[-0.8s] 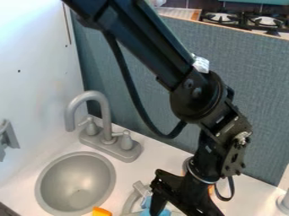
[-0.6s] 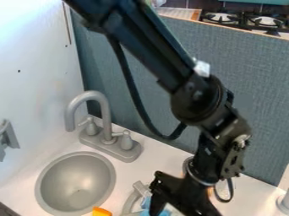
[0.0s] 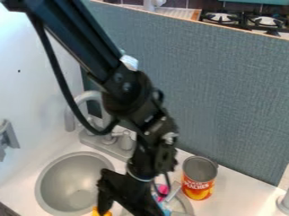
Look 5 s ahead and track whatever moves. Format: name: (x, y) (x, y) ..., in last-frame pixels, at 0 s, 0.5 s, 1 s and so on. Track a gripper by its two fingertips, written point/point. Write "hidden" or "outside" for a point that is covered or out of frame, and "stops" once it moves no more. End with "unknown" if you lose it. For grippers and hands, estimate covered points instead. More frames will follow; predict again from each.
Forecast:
yellow-orange cheese wedge: (101, 214) (101, 214) (101, 214) hidden (103, 209) hidden hidden hidden hidden hidden hidden
black robot gripper: (101, 214)/(137, 214) (78, 214)/(112, 214) (79, 214)/(111, 214) outside (94, 210)/(115, 214) outside outside outside outside outside outside

